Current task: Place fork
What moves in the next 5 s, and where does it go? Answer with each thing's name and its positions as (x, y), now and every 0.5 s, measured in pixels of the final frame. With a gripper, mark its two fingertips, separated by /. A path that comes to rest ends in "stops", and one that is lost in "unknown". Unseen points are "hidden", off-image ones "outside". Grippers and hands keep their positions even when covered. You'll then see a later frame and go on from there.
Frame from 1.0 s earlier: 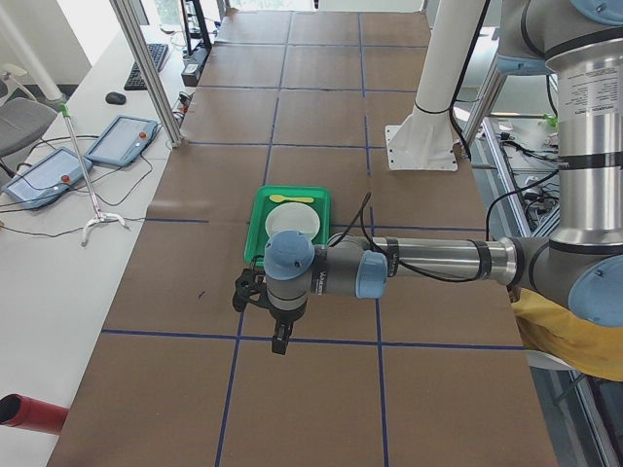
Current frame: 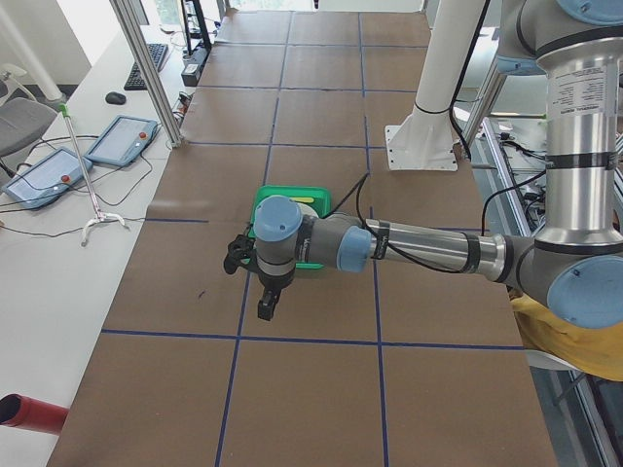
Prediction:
pale plastic fork: hidden hidden hidden (293, 234) (293, 234) (293, 231) (294, 228) (292, 234) (288, 245) (285, 254) (286, 257)
black robot gripper: (264, 320)/(266, 315) (274, 291)/(275, 286) (284, 261)/(285, 256) (293, 240)/(293, 235) (298, 242)/(298, 236) (299, 237)/(299, 232) (300, 232)/(300, 229) (297, 238)/(297, 235) (293, 250)/(293, 247) (288, 261)/(288, 258) (276, 270)/(277, 265)

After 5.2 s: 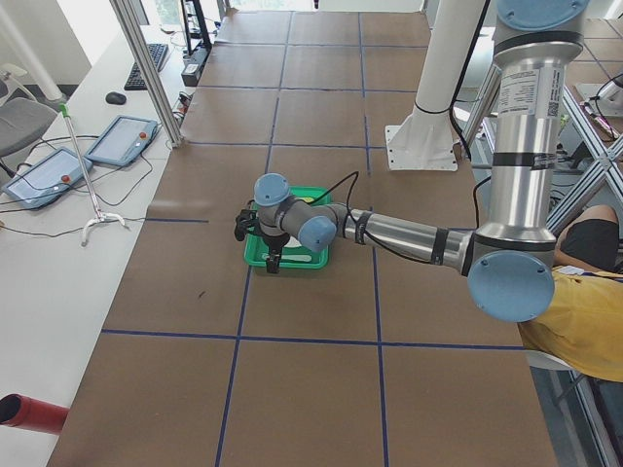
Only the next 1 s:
black robot gripper: (272, 273)/(273, 269) (273, 306)/(274, 301) (274, 339)/(275, 334)

